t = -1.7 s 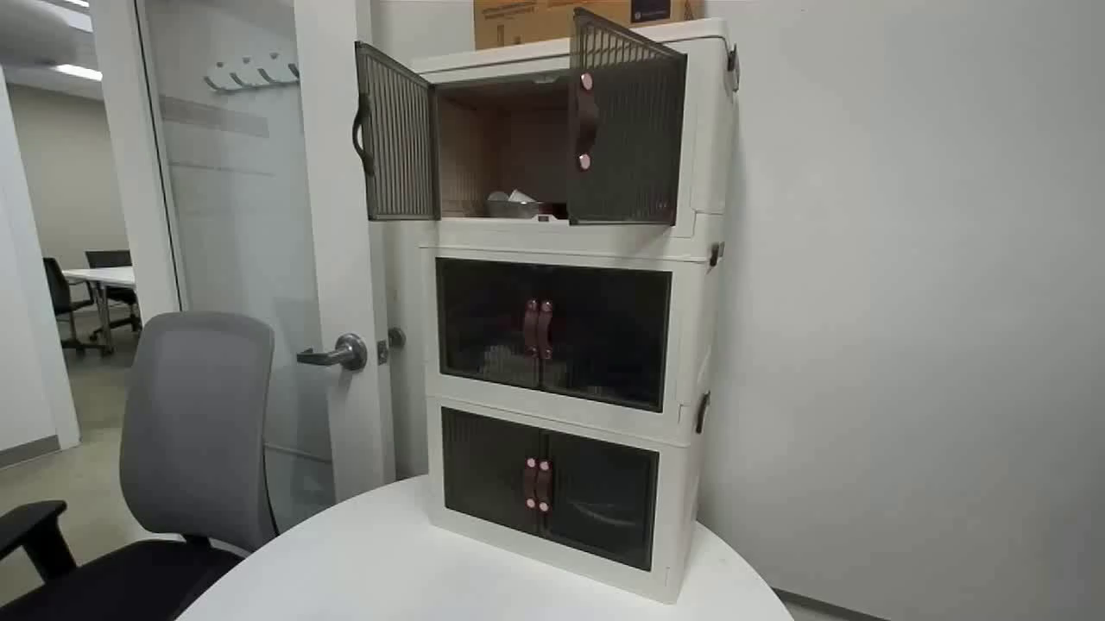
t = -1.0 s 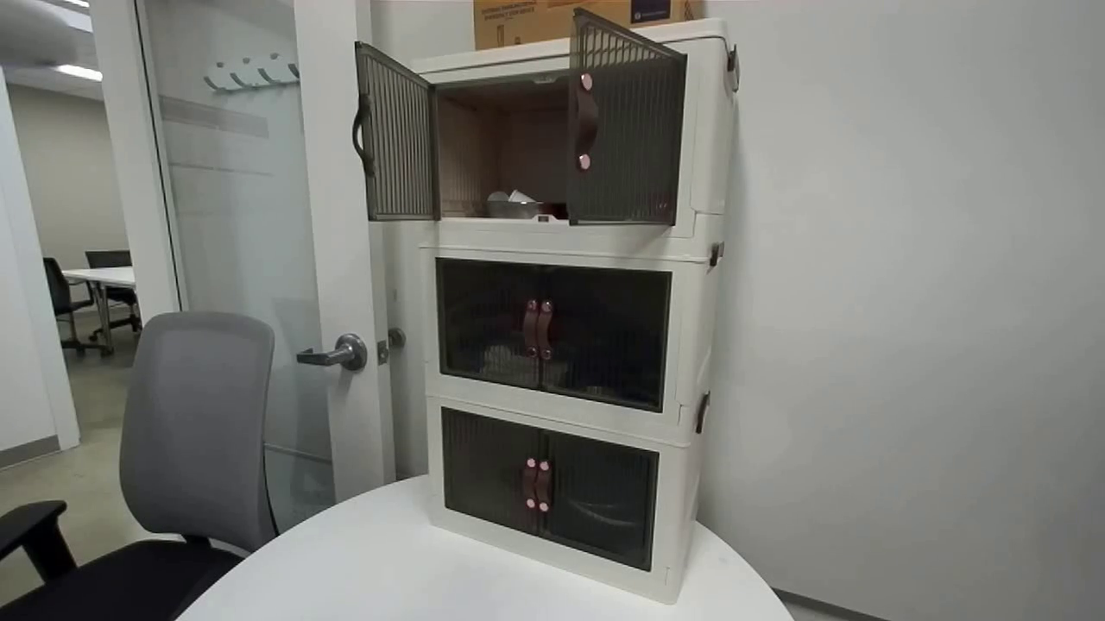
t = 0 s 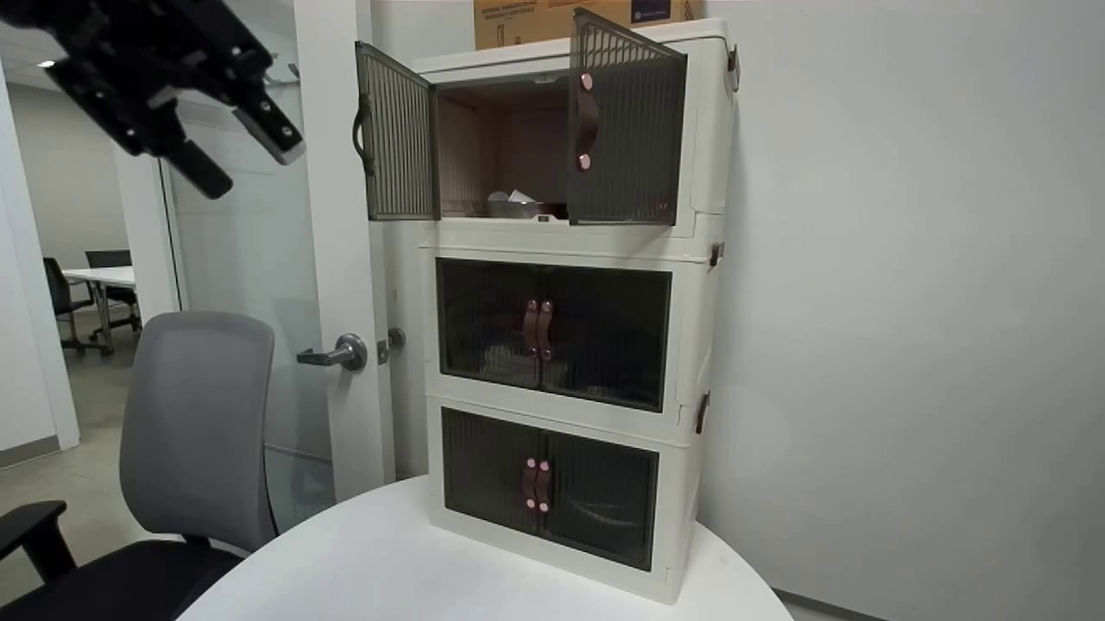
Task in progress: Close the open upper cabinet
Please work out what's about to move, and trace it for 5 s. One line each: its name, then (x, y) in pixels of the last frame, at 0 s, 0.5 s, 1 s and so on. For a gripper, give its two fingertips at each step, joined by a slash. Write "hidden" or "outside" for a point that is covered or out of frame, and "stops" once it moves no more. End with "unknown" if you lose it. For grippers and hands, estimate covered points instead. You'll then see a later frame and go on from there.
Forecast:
dark ribbed cabinet door: (397, 138) (397, 138) (397, 138) (397, 138) (397, 138) (397, 138) (397, 138) (412, 138) (450, 139) (481, 145) (486, 148)
gripper: (292, 156)/(226, 192) (356, 68)/(307, 113) (371, 50)/(324, 89) (395, 12)/(348, 53) (449, 8)/(407, 59) (405, 42)/(356, 88) (404, 38)/(354, 79) (412, 89)/(363, 116) (469, 32)/(428, 73) (561, 12)/(523, 66) (638, 47)/(592, 99)

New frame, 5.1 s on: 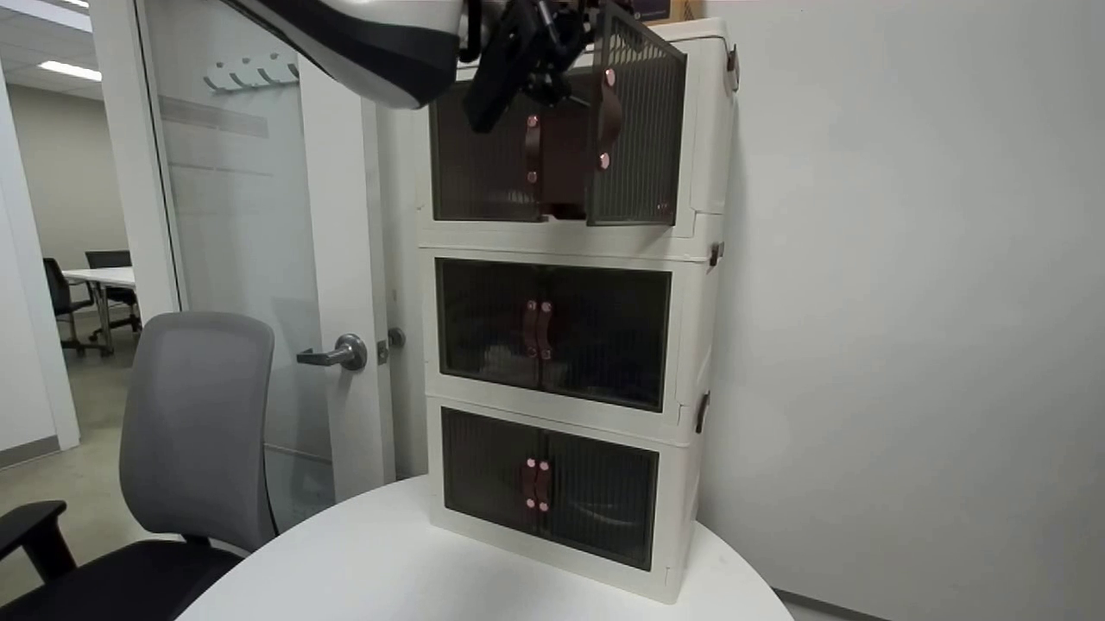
dark ribbed cabinet door: (635, 122) (637, 122) (637, 122) (637, 122) (637, 122) (637, 122) (637, 122) (633, 124) (611, 133) stops
gripper: (641, 47)/(594, 98) (613, 52)/(560, 95) (517, 13)/(455, 52) outside outside (778, 2)/(642, 44) (848, 35)/(726, 79) (785, 44)/(689, 82) (676, 73)/(598, 94) (655, 89)/(584, 111) (667, 93)/(602, 120)

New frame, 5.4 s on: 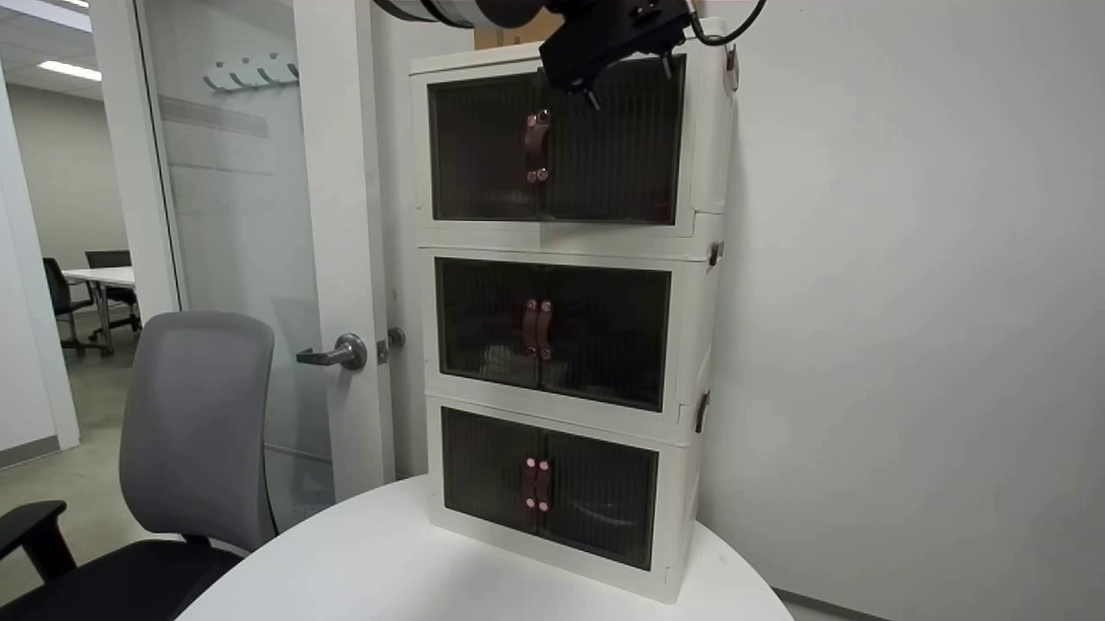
gripper: (665, 76)/(602, 106) (658, 80)/(596, 110) (652, 112)/(590, 136) (630, 162)/(569, 179) (610, 180)/(552, 197) (617, 175)/(561, 195) (621, 170)/(565, 190) (580, 182)/(517, 188) (566, 151)/(498, 159) (536, 65)/(469, 85) (534, 53)/(471, 80)

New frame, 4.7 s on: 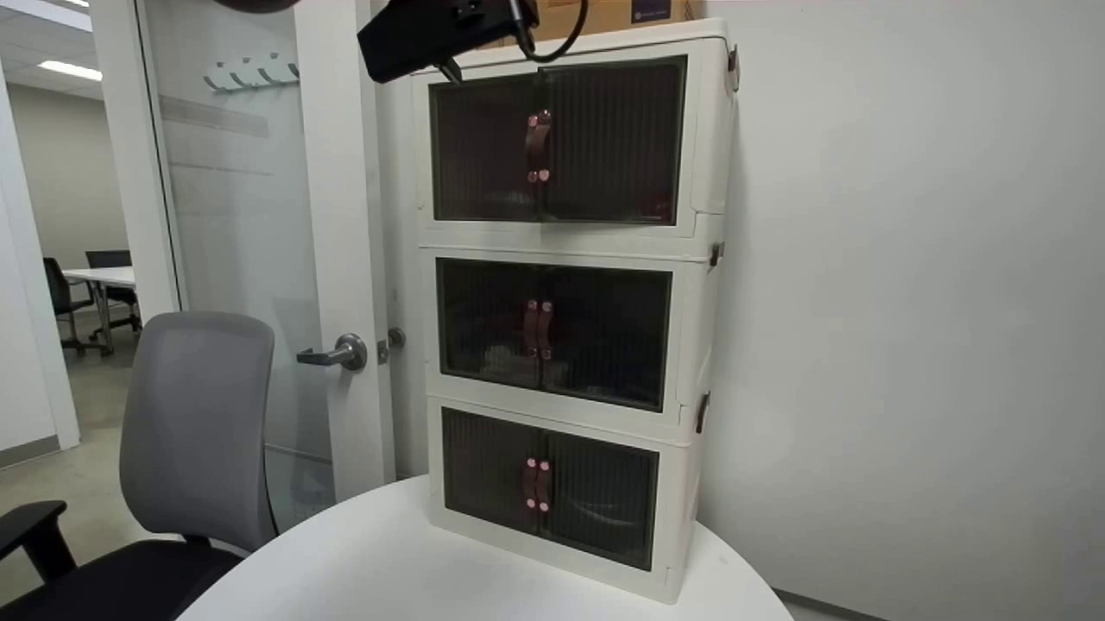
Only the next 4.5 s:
gripper: (527, 53)/(462, 78) (548, 57)/(486, 85) (585, 84)/(526, 109) (602, 98)/(546, 122) (603, 104)/(549, 125) (614, 109)/(556, 127) (651, 147)/(580, 156) (636, 205)/(539, 202) (584, 269)/(477, 261) (316, 314)/(230, 275)

